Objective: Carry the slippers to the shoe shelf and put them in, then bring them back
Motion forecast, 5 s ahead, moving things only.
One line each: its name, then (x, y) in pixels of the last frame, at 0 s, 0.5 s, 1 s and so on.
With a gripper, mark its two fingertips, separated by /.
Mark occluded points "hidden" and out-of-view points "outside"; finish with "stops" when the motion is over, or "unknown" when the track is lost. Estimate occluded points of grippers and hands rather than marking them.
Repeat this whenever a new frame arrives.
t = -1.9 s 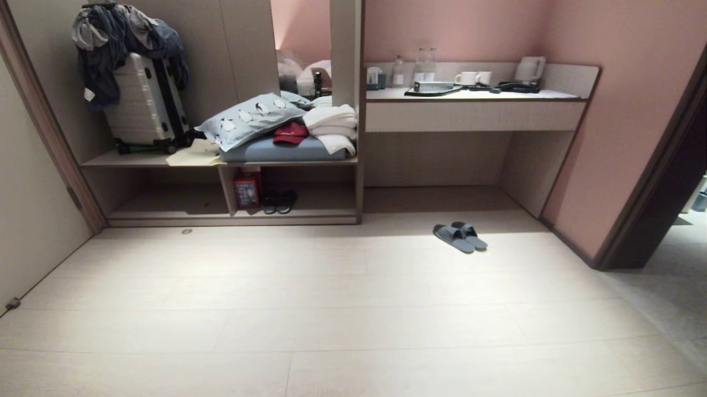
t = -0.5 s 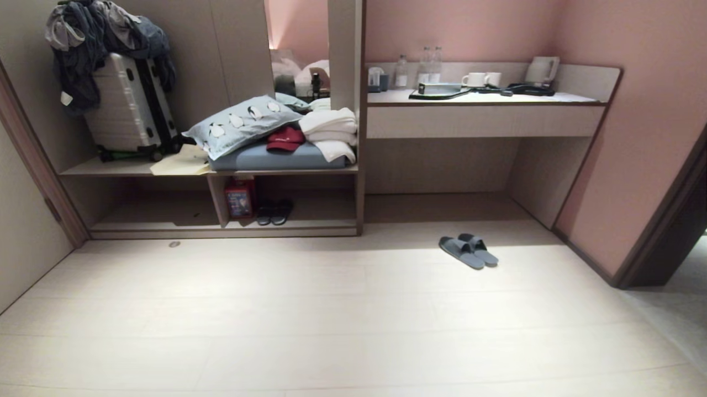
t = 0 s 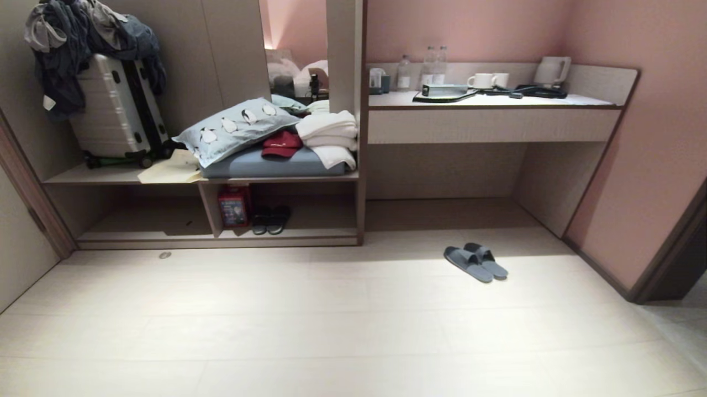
grey slipper: (467, 264) (476, 277) (484, 293) (494, 312) (506, 333) (515, 350) (511, 356) (493, 357) (475, 358) (449, 360) (423, 361)
grey slipper: (485, 260) (494, 274) (504, 289) (515, 306) (528, 326) (539, 342) (535, 348) (518, 350) (500, 352) (476, 353) (451, 354)

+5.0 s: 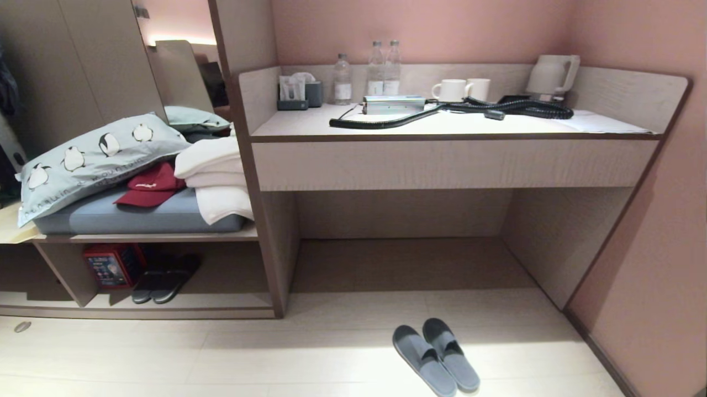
grey slipper: (423, 361) (419, 351) (414, 342) (411, 331) (412, 314) (414, 298) (417, 282) (419, 267) (423, 252) (427, 237) (433, 221)
grey slipper: (451, 354) (446, 345) (442, 336) (439, 324) (441, 308) (444, 291) (447, 276) (452, 260) (458, 244) (465, 228) (475, 213)

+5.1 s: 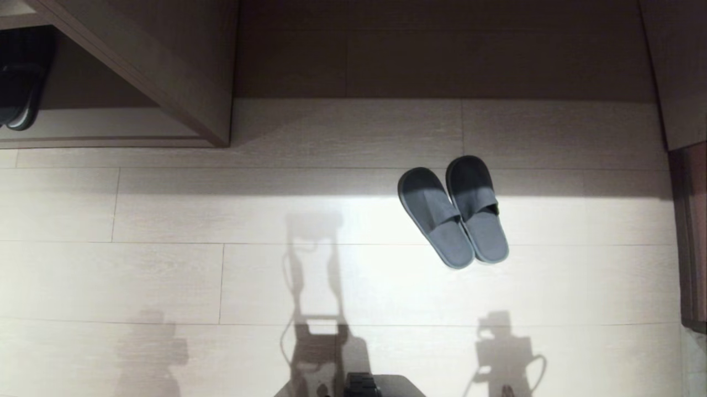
grey slipper: (434, 217) (442, 202) (450, 190) (453, 184) (453, 184) (453, 184) (453, 184) (452, 183) (452, 182) (451, 181) (507, 186)
grey slipper: (477, 210) (490, 192) (501, 179) (506, 174) (506, 174) (506, 174) (506, 174) (505, 173) (503, 170) (501, 168) (554, 152)
robot's right gripper: outside outside outside outside (575, 241)/(577, 241) (499, 220)/(525, 209) (478, 201)/(518, 189) (469, 190)/(512, 179) (462, 171)/(507, 159) (468, 162)/(488, 156) (481, 155)/(483, 155)

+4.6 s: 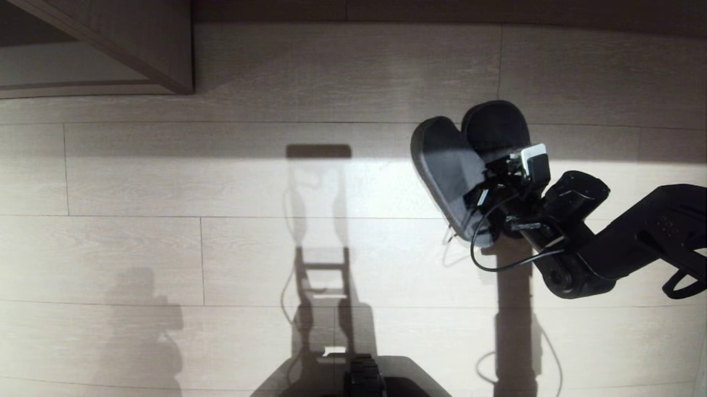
grey slipper: (451, 181) (521, 188) (591, 194) (659, 205) (694, 277) (666, 358) (650, 372) stops
grey slipper: (500, 168) (567, 148) (634, 129) (696, 110) hidden (698, 334) (695, 348) stops
robot's right gripper: (475, 158)/(479, 157) (483, 156)/(485, 155) (564, 128)/(567, 128) (703, 155)/(706, 155) outside outside outside stops

